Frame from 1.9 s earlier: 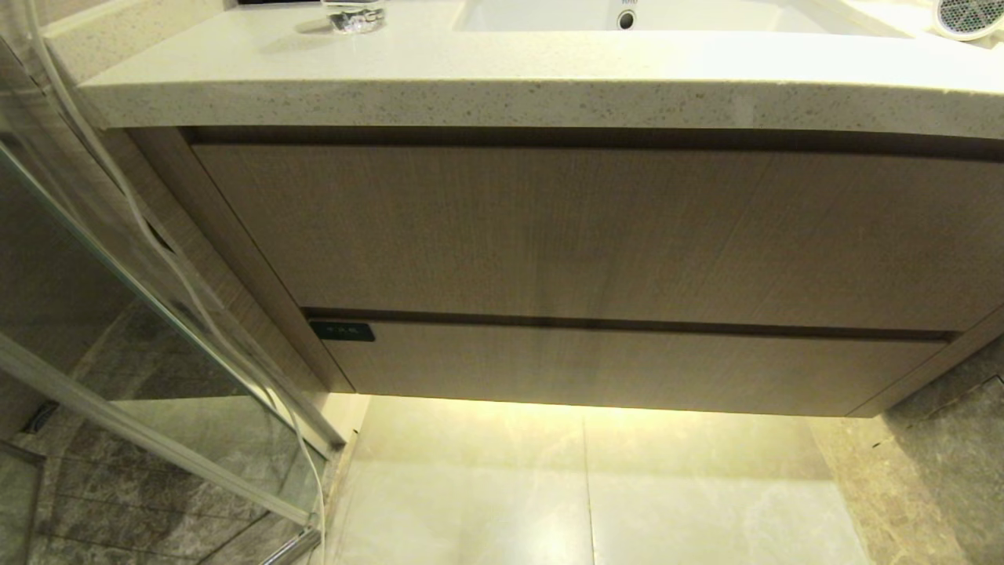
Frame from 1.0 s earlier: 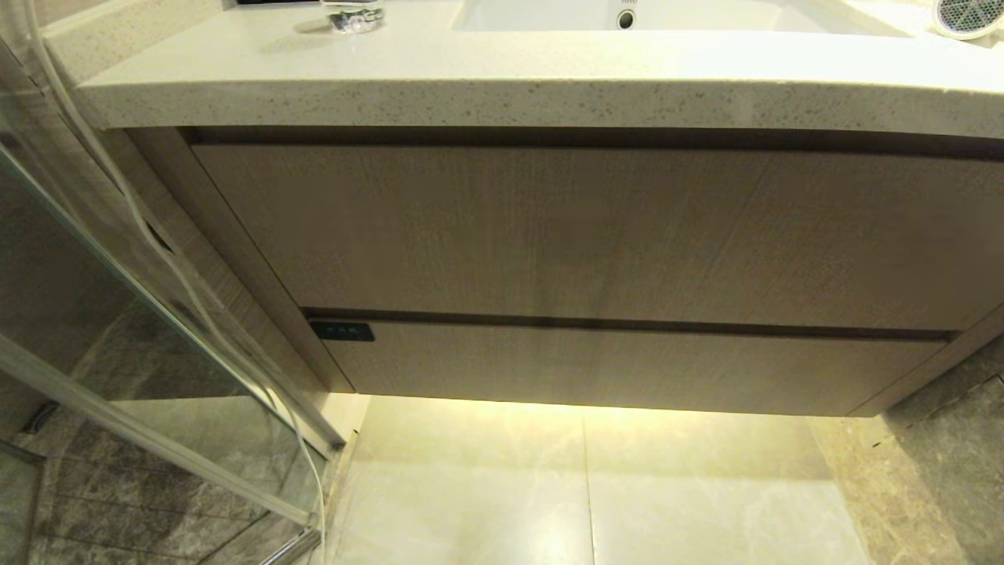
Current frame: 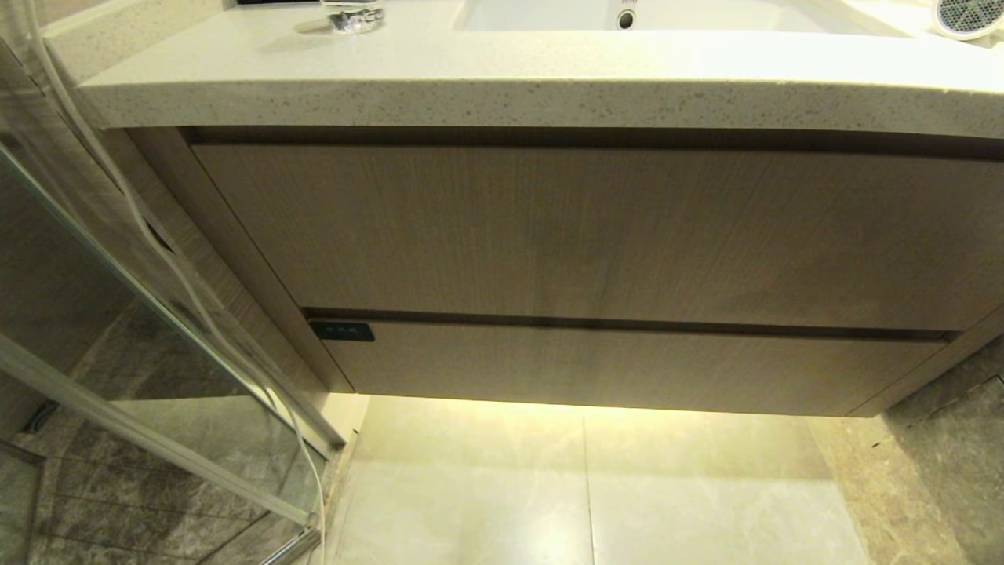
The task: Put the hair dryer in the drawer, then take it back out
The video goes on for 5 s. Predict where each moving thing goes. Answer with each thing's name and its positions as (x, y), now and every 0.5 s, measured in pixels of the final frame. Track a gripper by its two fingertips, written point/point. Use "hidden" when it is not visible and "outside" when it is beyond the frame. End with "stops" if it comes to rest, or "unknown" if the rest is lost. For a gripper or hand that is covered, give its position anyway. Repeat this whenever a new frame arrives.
robot's right gripper: outside (873, 501)/(872, 499) (795, 486)/(796, 484) (736, 457)/(742, 439) (679, 431)/(700, 386) (636, 405)/(653, 342) (684, 403)/(683, 331) (685, 394)/(682, 322) (673, 403)/(669, 330) (658, 396)/(657, 326) (653, 389)/(656, 320)

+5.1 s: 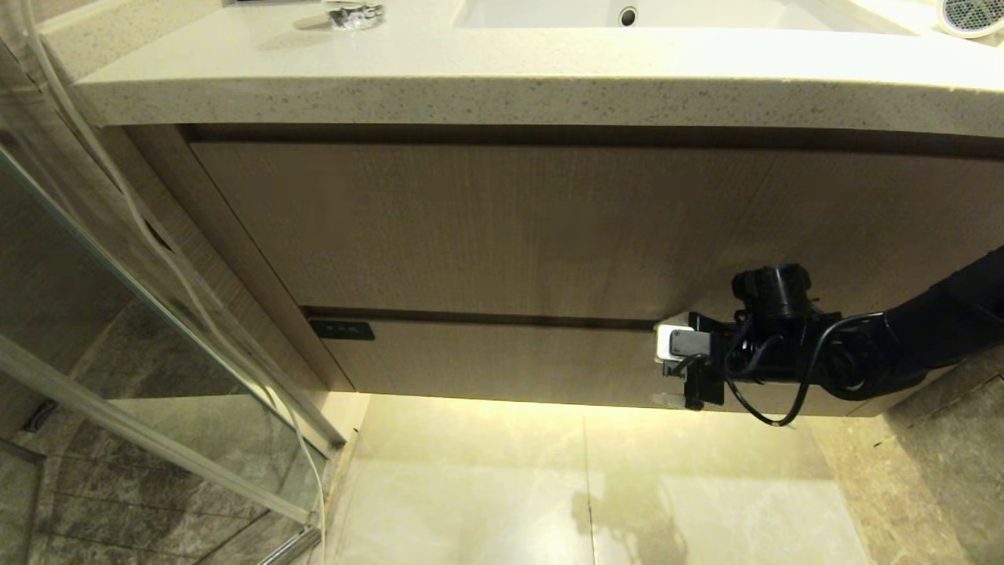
robot's right gripper: (650, 386)/(654, 318) (639, 379)/(647, 313) (637, 387)/(646, 322) (648, 421)/(652, 354) (674, 458)/(672, 386) (674, 435)/(682, 362) (671, 437)/(681, 361) (640, 411)/(656, 338) (621, 401)/(639, 331) (610, 387)/(631, 321) (605, 375)/(627, 312)

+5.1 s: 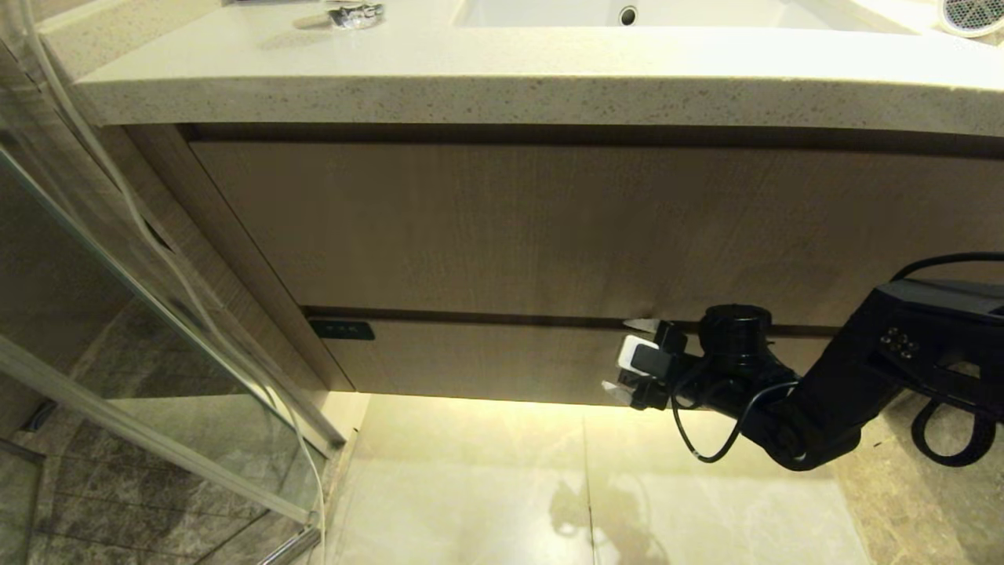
wooden drawer: (615, 364) (615, 364) (615, 369) (615, 391) (616, 413) (616, 435) (618, 455) (619, 466) (620, 474) stops
robot's right gripper: (605, 373)/(628, 311) (608, 375)/(630, 316) (619, 414)/(634, 352) (639, 455)/(649, 388) (689, 502)/(691, 420) (771, 531)/(767, 427) (887, 557)/(900, 426) (975, 514)/(996, 441) outside outside outside

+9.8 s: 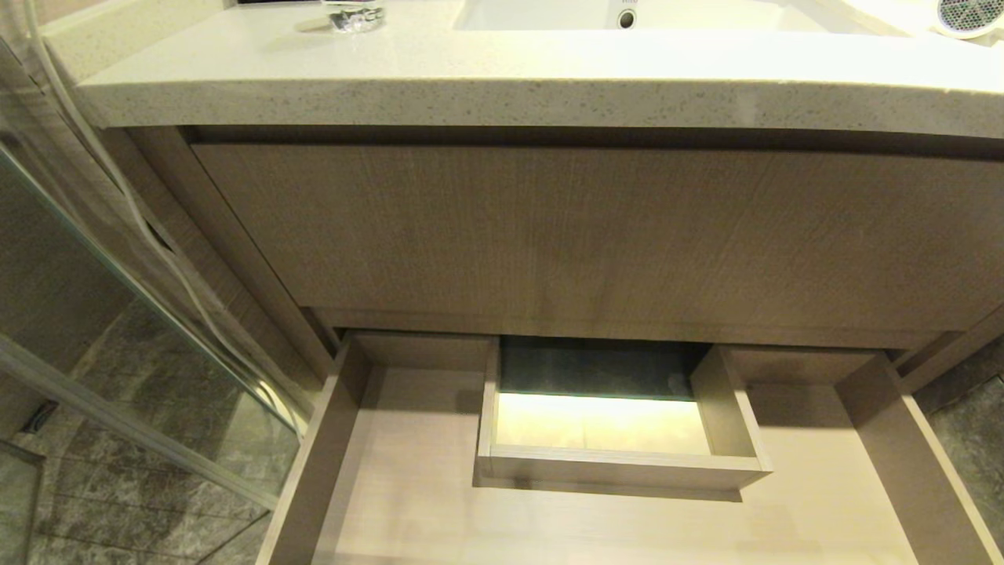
wooden drawer: (620, 474) (648, 487) (684, 509) (690, 512) (675, 505) (650, 494) (612, 482) (611, 482) (609, 485) (603, 494) (596, 504)

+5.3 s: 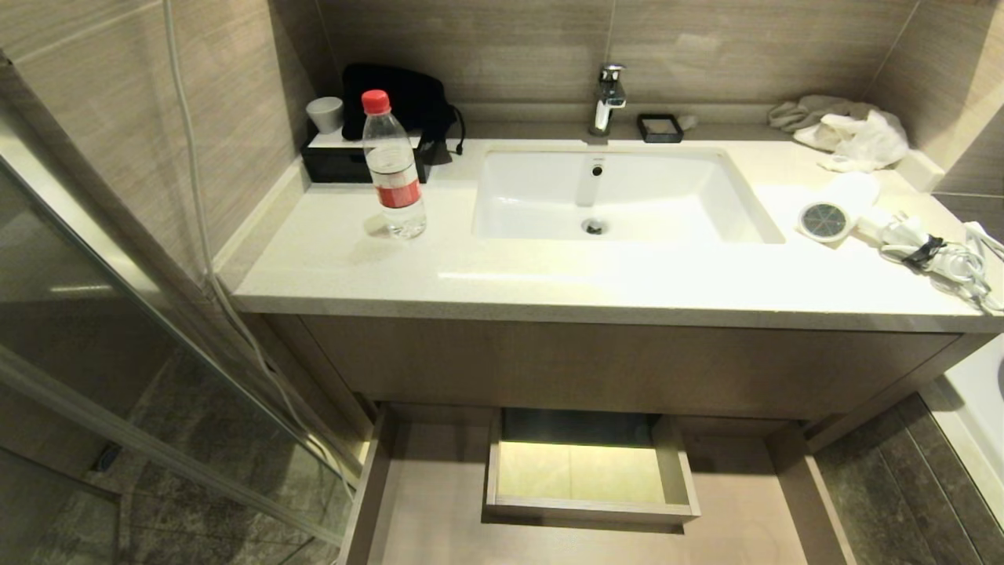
wooden drawer: (593, 508) (593, 508) (596, 521) (600, 537) (603, 550) stops
robot's right gripper: outside outside outside outside outside outside outside outside outside outside (983, 321)/outside

